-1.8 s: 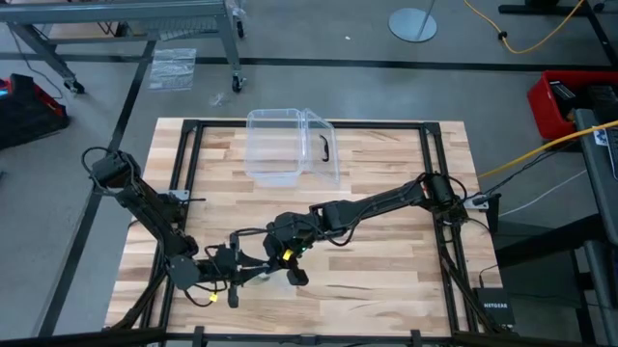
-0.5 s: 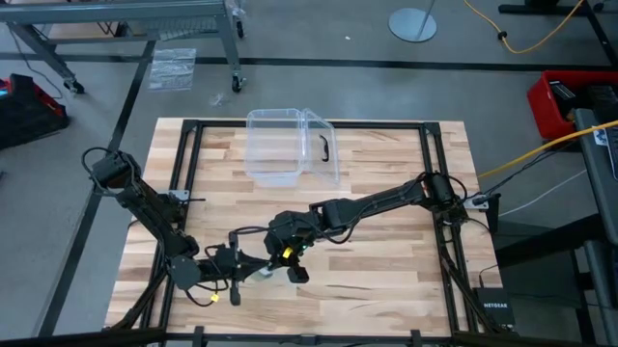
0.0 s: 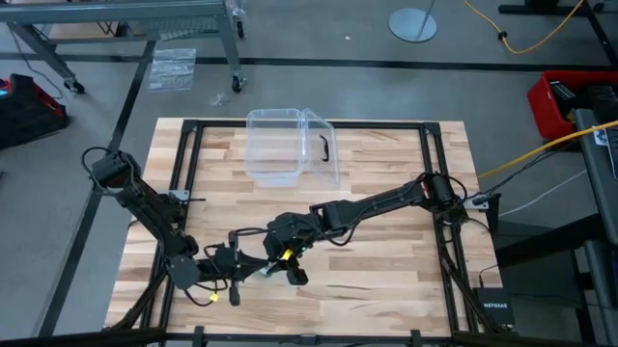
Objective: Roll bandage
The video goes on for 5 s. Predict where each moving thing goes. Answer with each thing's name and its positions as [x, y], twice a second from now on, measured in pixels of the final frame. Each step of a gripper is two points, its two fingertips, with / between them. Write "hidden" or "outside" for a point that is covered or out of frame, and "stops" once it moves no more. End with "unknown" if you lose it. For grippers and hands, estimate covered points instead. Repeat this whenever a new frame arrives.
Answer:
robot's left gripper: [268, 263]/[268, 263] [265, 268]/[265, 268] [265, 268]/[265, 268] [265, 268]/[265, 268] [265, 265]/[265, 265] [264, 262]/[264, 262] [264, 265]/[264, 266] [265, 266]/[265, 277] stops

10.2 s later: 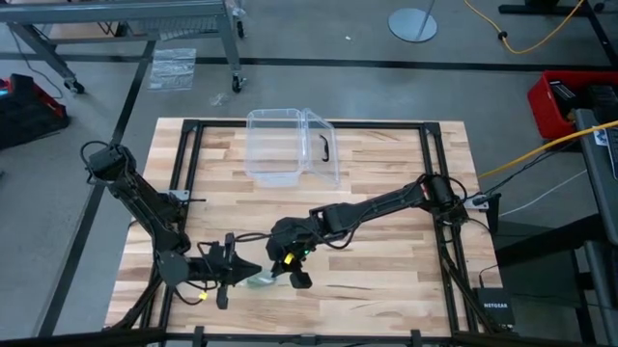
robot's left gripper: [261, 269]/[261, 270] [261, 265]/[261, 275] [261, 269]/[261, 278] [261, 273]/[261, 274] [262, 267]/[262, 267] [262, 264]/[262, 264] [261, 264]/[261, 264] [264, 269]/[263, 276] [267, 270]/[265, 282] [267, 271]/[267, 271] [267, 271]/[267, 271]

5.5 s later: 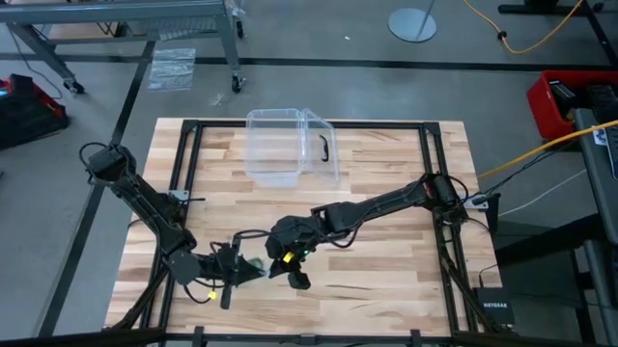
clear bag with green bandage: [259, 269] [290, 298] [303, 295] stops
robot's left gripper: [265, 275]/[265, 275] [264, 278]/[263, 284] [265, 276]/[263, 284] [267, 271]/[266, 277] [269, 265]/[268, 272] [280, 253]/[280, 259] [282, 251]/[282, 257] [279, 258]/[279, 264] [278, 261]/[276, 267] stops
robot's right gripper: [271, 275]/[271, 274] [274, 275]/[274, 274] [278, 274]/[278, 272] [324, 290]/[324, 289] [379, 274]/[379, 273] [359, 283]/[359, 282] [336, 319]/[336, 319] [329, 310]/[329, 309] [328, 315]/[332, 311] [321, 310]/[330, 301] [314, 308]/[322, 300]

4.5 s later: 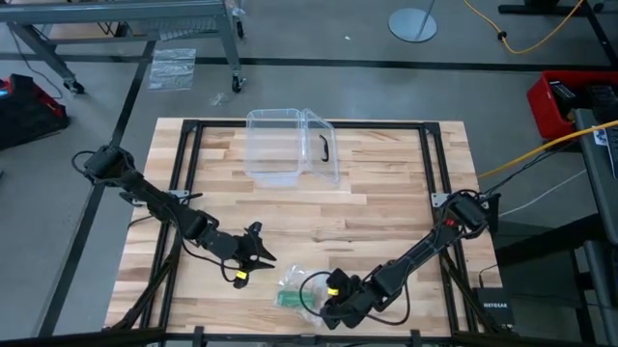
clear bag with green bandage: [303, 295] [299, 293] [298, 293] [306, 297] [305, 294] [304, 290] [301, 286] [303, 281] [304, 276] [303, 269] [301, 266]
robot's left gripper: [276, 261]/[275, 266] [276, 261]/[274, 267] [276, 262]/[274, 267] [276, 262]/[274, 268] [282, 259]/[280, 265] [283, 253]/[282, 258] [283, 259]/[282, 265] [285, 260]/[284, 265] [289, 256]/[288, 261] [288, 260]/[287, 265] [292, 255]/[290, 260]
robot's right gripper: [321, 310]/[330, 301] [314, 308]/[322, 300] [318, 303]/[318, 303] [330, 299]/[330, 298] [329, 281]/[329, 281] [323, 267]/[323, 267] [318, 269]/[318, 269] [321, 268]/[321, 268] [318, 257]/[318, 257] [326, 251]/[326, 251] [319, 256]/[319, 256]

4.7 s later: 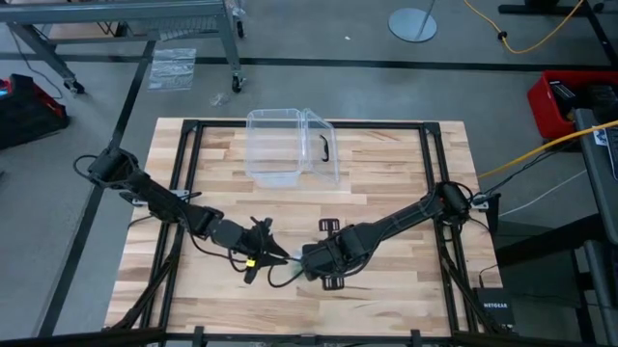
clear bag with green bandage: [302, 267] [300, 266] [297, 264] [295, 263] [294, 264] [288, 266] [283, 269] [277, 273] stops
robot's right gripper: [323, 254]/[323, 254] [319, 256]/[319, 256] [316, 259]/[315, 259] [315, 259]/[315, 259] [315, 259]/[315, 257] [312, 264]/[312, 253] [290, 258]/[291, 247] [288, 268]/[288, 257] stops

